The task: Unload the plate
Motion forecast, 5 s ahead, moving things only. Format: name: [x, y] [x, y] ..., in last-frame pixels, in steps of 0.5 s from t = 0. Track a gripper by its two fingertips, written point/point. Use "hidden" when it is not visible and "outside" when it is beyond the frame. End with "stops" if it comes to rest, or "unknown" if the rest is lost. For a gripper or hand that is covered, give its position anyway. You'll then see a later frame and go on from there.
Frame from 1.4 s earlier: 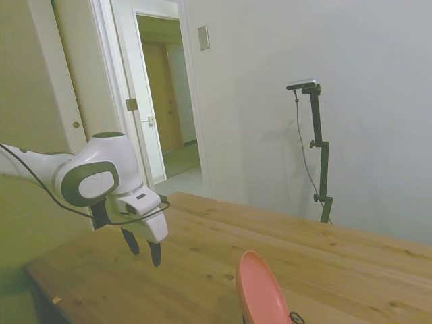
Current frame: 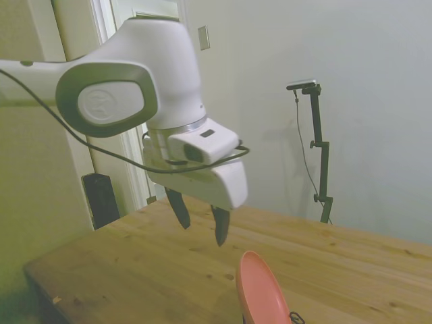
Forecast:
pink plate: [264, 300] [264, 300] [264, 300] [264, 300] [264, 300] [264, 300] [264, 299] [272, 292] [279, 285] [296, 251] [311, 230]
gripper: [216, 240]/[185, 225] [271, 268]/[229, 245] [282, 292]/[241, 265] [269, 283]/[233, 258] [251, 272]/[218, 248] [246, 272]/[221, 252] [244, 270]/[234, 262] [245, 264]/[244, 263] [255, 247]/[255, 247] [279, 183]/[279, 183] [292, 205]/[292, 205]

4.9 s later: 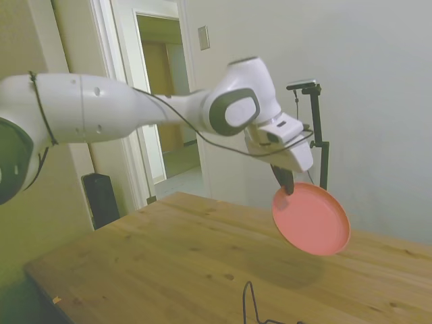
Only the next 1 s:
pink plate: [311, 219] [312, 273] [317, 281]
gripper: [291, 194]/[291, 194] [296, 242]/[296, 242] [299, 254]/[299, 254]

